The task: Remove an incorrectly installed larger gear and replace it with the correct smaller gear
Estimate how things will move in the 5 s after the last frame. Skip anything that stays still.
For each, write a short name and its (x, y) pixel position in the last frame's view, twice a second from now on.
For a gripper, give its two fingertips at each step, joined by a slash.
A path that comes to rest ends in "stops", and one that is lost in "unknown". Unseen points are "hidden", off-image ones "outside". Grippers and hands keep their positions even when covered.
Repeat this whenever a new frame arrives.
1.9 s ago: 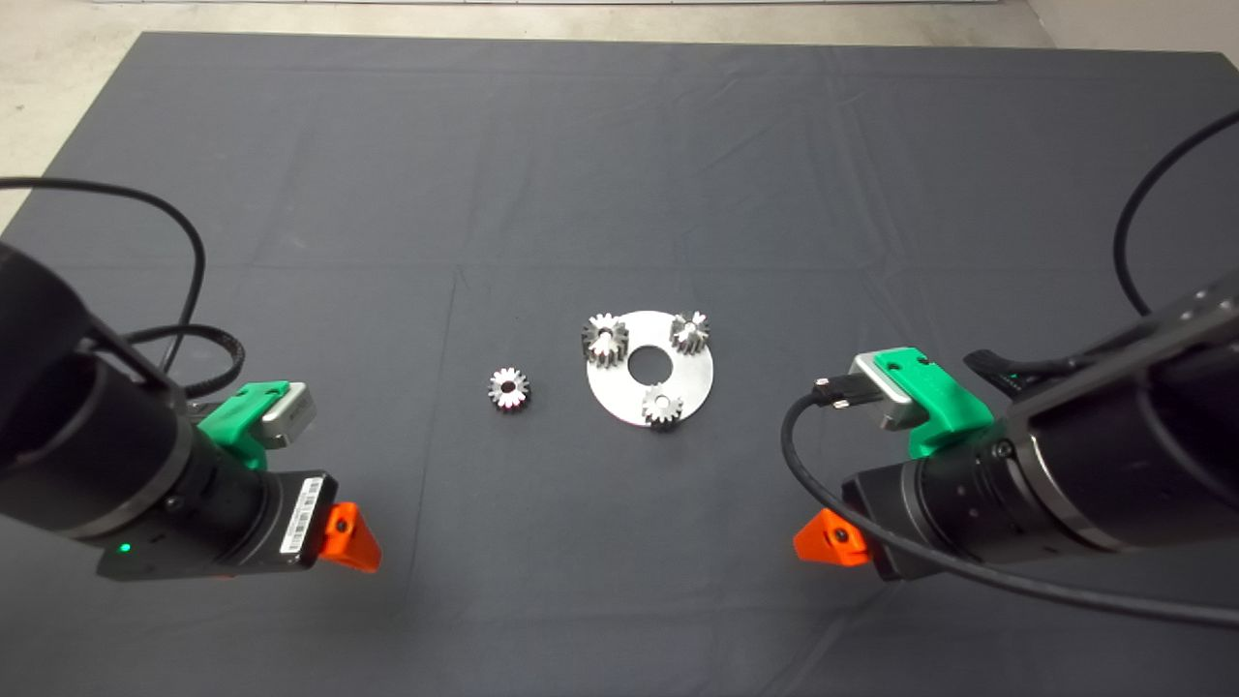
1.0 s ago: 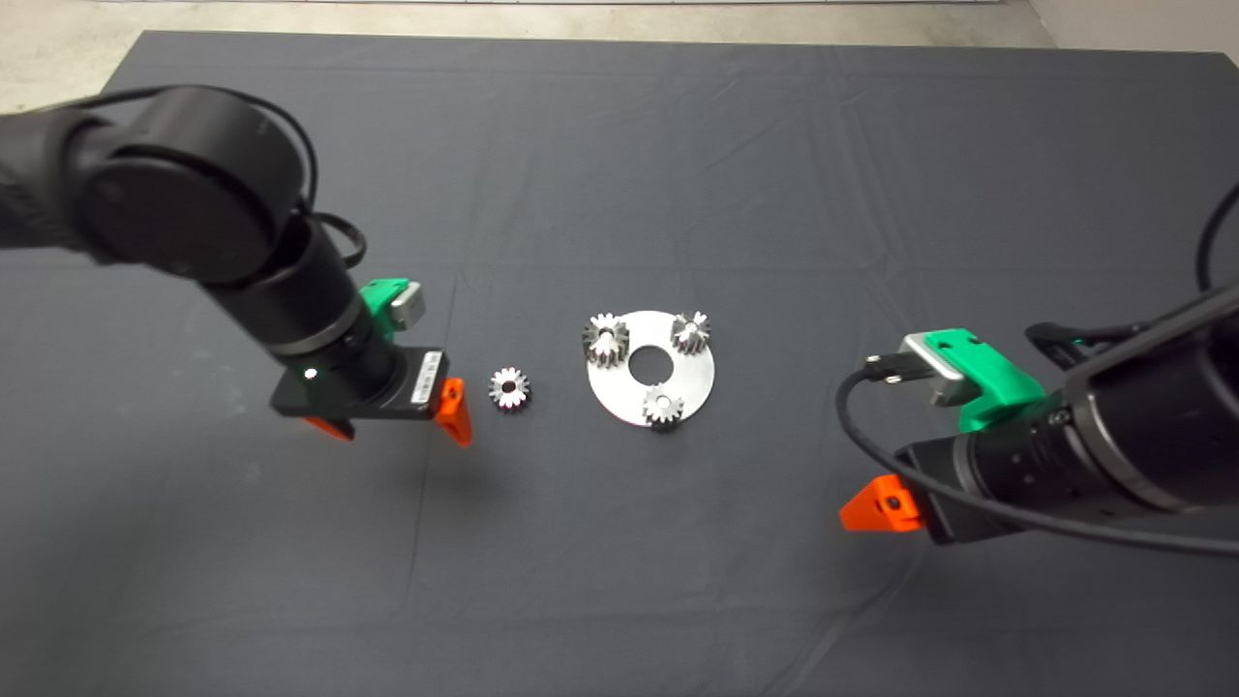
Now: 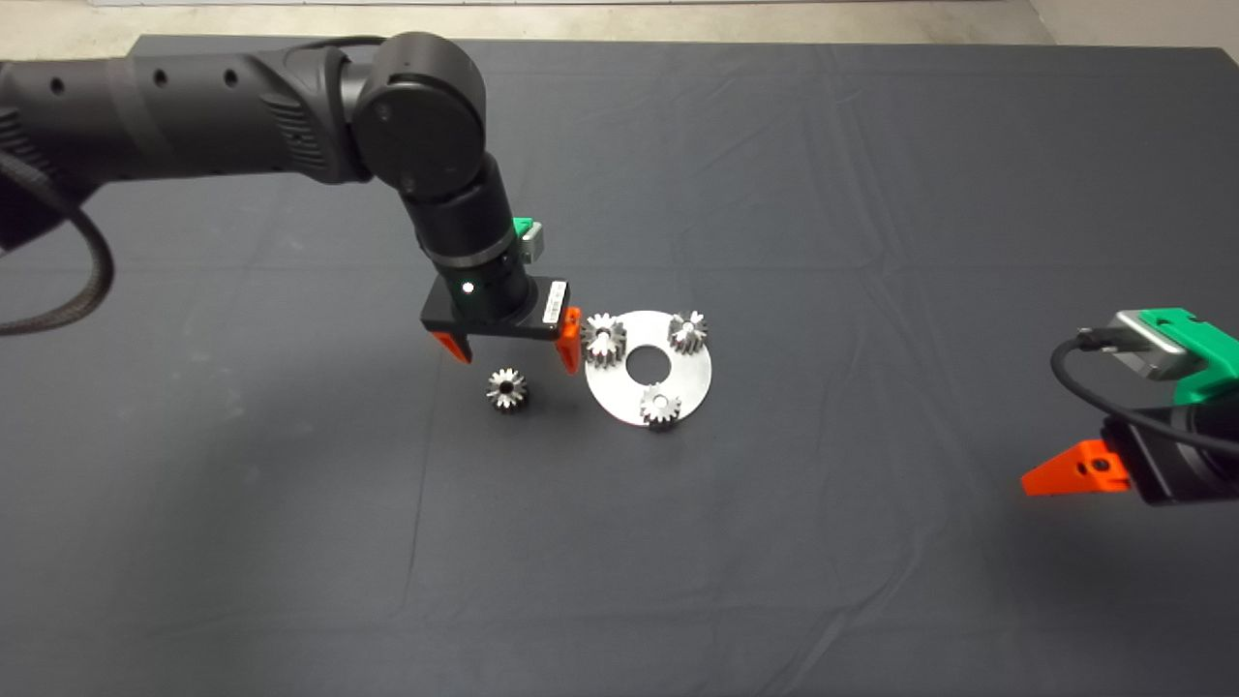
robot's left gripper: (475, 364)/(563, 366) (520, 344)/(605, 344) (544, 310)/(624, 306) (581, 322)/(658, 321) (557, 337)/(633, 340) (563, 335)/(638, 339) (572, 331)/(647, 332) (573, 342)/(646, 343) (577, 342)/(641, 343) (580, 341)/(636, 341) (582, 344)/(631, 344)
robot's right gripper: (1038, 494)/(1152, 488) (1047, 495)/(1162, 490) (1047, 495)/(1161, 490) (1049, 497)/(1163, 492) (1052, 501)/(1168, 496) stops

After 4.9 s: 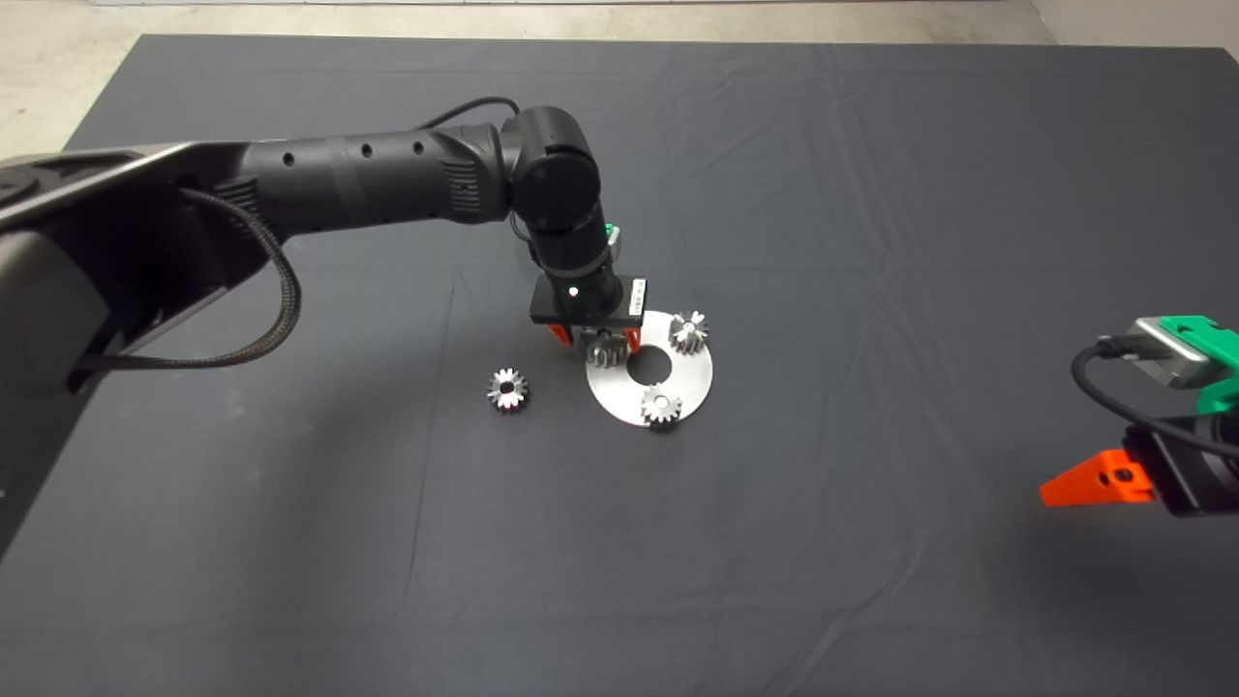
large steel gear: (604, 341) (604, 341) (604, 341) (604, 341) (591, 337) (586, 322) (580, 300) (540, 299) (494, 306) (480, 311) (478, 316)
round metal carrier plate with gears: (648, 366) (648, 366) (648, 366) (648, 366) (635, 363) (624, 358) stops
robot's left gripper: (581, 344)/(633, 344) (586, 344)/(629, 344) (590, 343)/(628, 344) (587, 343)/(622, 345) (587, 346)/(620, 348) (572, 309)/(606, 311) (581, 297)/(615, 298) (518, 286)/(551, 288) (465, 280)/(498, 281) (464, 315)/(496, 316) (460, 316)/(499, 317)

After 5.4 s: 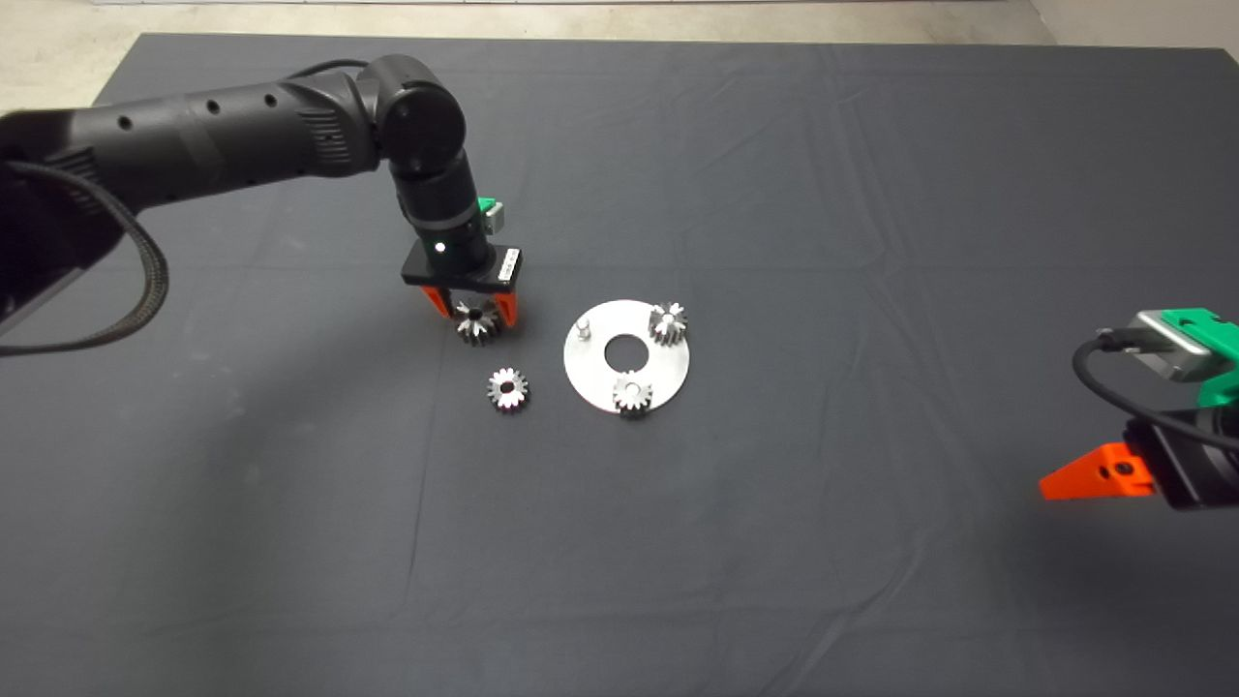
robot's left gripper: (458, 316)/(507, 319) (457, 323)/(507, 327) (460, 349)/(513, 353) (462, 385)/(518, 387) (474, 368)/(529, 369) (465, 362)/(520, 362) (472, 386)/(526, 385) (477, 387)/(530, 385) (487, 391)/(539, 388) stops

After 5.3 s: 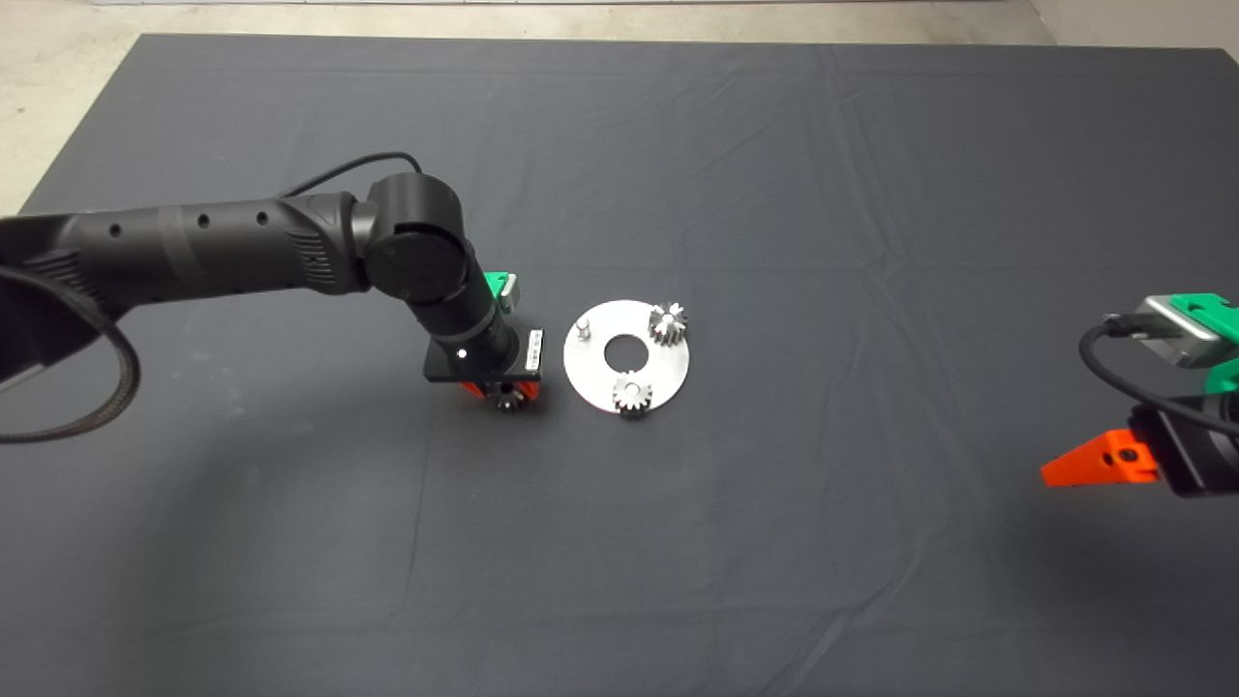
small steel gear: (509, 389) (507, 389) (505, 389) (503, 389) (501, 389) (522, 367) (542, 345) (556, 332) (570, 327) (584, 322) (588, 321)
robot's left gripper: (493, 393)/(530, 391) (496, 392)/(528, 391) (498, 392)/(526, 391) (501, 392)/(525, 391) (497, 391)/(521, 391) (515, 364)/(541, 365) (543, 350)/(567, 350) (554, 337)/(576, 339) (571, 336)/(594, 338) (582, 321)/(605, 324) (584, 319)/(606, 322)
robot's right gripper: (1061, 485)/(1178, 480) (1060, 479)/(1178, 474) (1061, 477)/(1179, 472) (1061, 477)/(1179, 472) (1061, 475)/(1178, 470) (1056, 473)/(1173, 468) (1047, 469)/(1163, 462) stops

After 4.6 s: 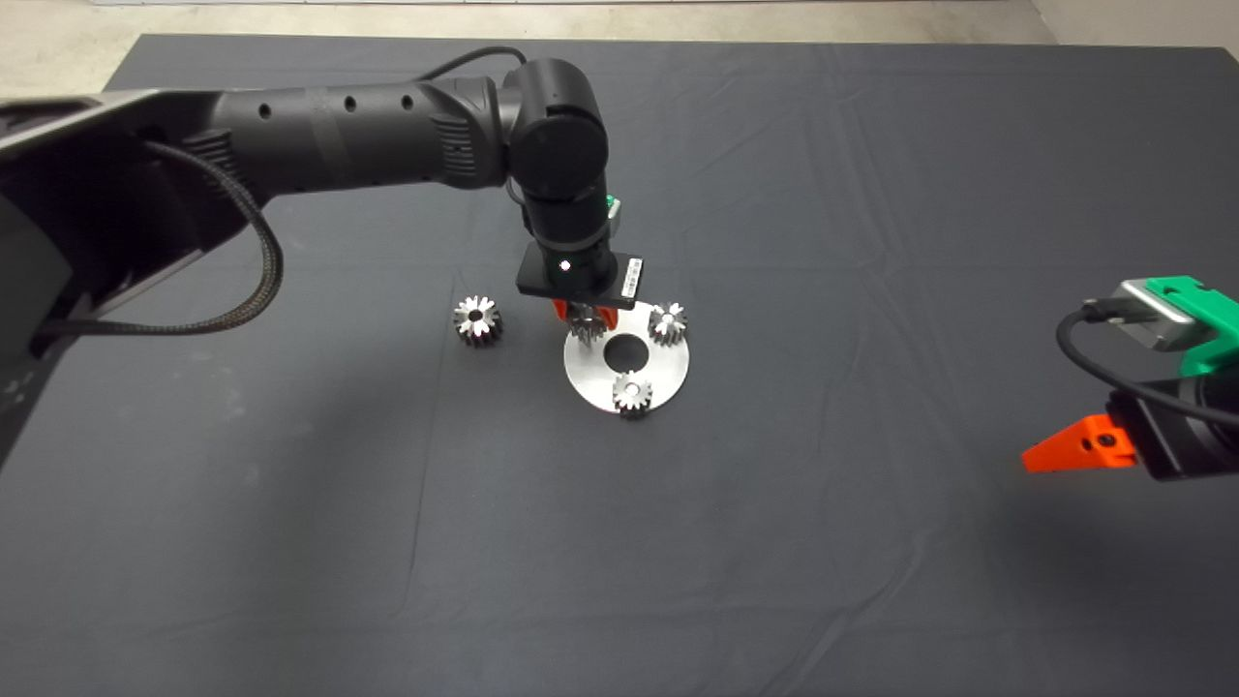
robot's right gripper: (1042, 471)/(1156, 462) (1041, 471)/(1156, 462) (1039, 469)/(1153, 460) (1036, 467)/(1150, 458) (1029, 460)/(1143, 451) (1028, 460)/(1141, 450) (1027, 456)/(1139, 447) (1025, 453)/(1138, 444) stops

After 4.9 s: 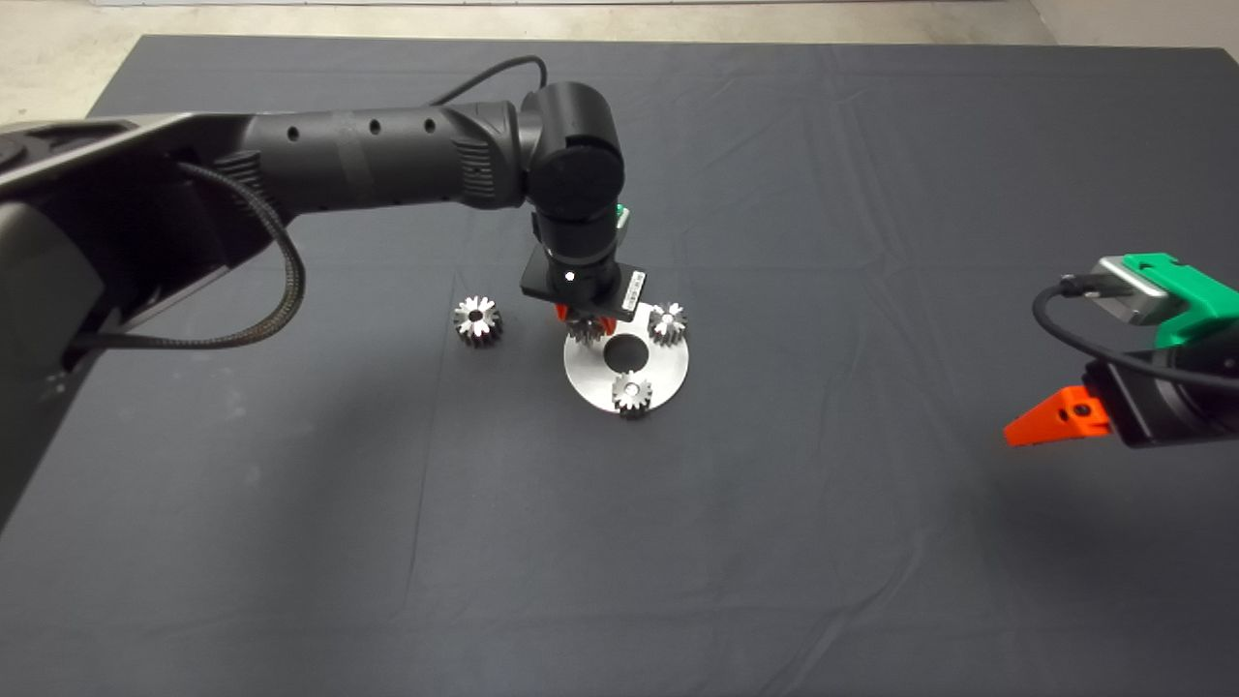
robot's left gripper: (577, 317)/(598, 322) (571, 306)/(592, 311) (560, 305)/(580, 309) (561, 305)/(582, 310) (563, 305)/(589, 311) (561, 319)/(596, 328) (564, 309)/(609, 322) (558, 290)/(614, 306) (540, 295)/(609, 311) (497, 312)/(583, 330) (470, 362)/(570, 382)
robot's right gripper: (1023, 445)/(1135, 437) (1023, 445)/(1135, 437) (1022, 445)/(1135, 437) (1022, 445)/(1135, 437) (1022, 445)/(1135, 436) (1022, 444)/(1134, 436) (1022, 443)/(1135, 434) (1017, 442)/(1128, 433) (1017, 442)/(1128, 432) (1018, 442)/(1129, 432) (1021, 479)/(1129, 458)

